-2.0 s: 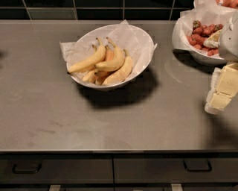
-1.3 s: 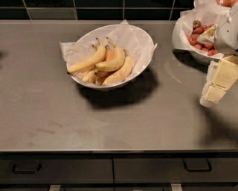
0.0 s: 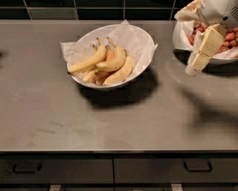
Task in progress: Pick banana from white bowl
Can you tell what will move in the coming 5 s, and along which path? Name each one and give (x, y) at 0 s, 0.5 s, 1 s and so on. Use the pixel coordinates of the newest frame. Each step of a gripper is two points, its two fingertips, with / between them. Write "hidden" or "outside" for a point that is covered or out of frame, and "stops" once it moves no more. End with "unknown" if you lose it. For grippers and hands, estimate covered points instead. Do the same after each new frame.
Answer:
cream two-finger gripper: (190, 72)/(176, 17) (184, 70)/(170, 15) (171, 68)/(157, 14) (152, 65)/(133, 13) (144, 64)/(124, 14) (136, 63)/(117, 16) (123, 65)/(103, 22) (122, 66)/(104, 24) (119, 67)/(104, 29) (115, 66)/(103, 36) (112, 67)/(103, 41)

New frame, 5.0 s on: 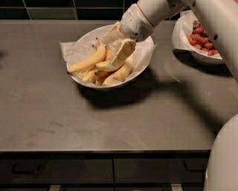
curved yellow banana: (114, 60) (114, 60) (114, 60) (114, 60) (114, 60) (114, 58) (113, 57) (114, 57) (116, 56) (117, 50) (116, 40)
cream two-finger gripper: (112, 67)/(103, 41) (114, 71)/(104, 40) (112, 72)/(104, 44) (112, 74)/(104, 47) (109, 71)/(102, 44) (108, 70)/(103, 49) (107, 69)/(104, 54) (108, 69)/(105, 55) (110, 68)/(106, 54) (111, 56)/(110, 40) (112, 47)/(109, 35)

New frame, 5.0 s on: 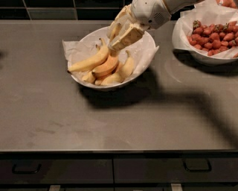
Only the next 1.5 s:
curved yellow banana: (116, 40) (119, 44) (131, 50) (140, 52)
cream two-finger gripper: (112, 47)/(109, 35) (117, 51)/(114, 37) (128, 57)/(126, 42) (137, 60)/(135, 44)

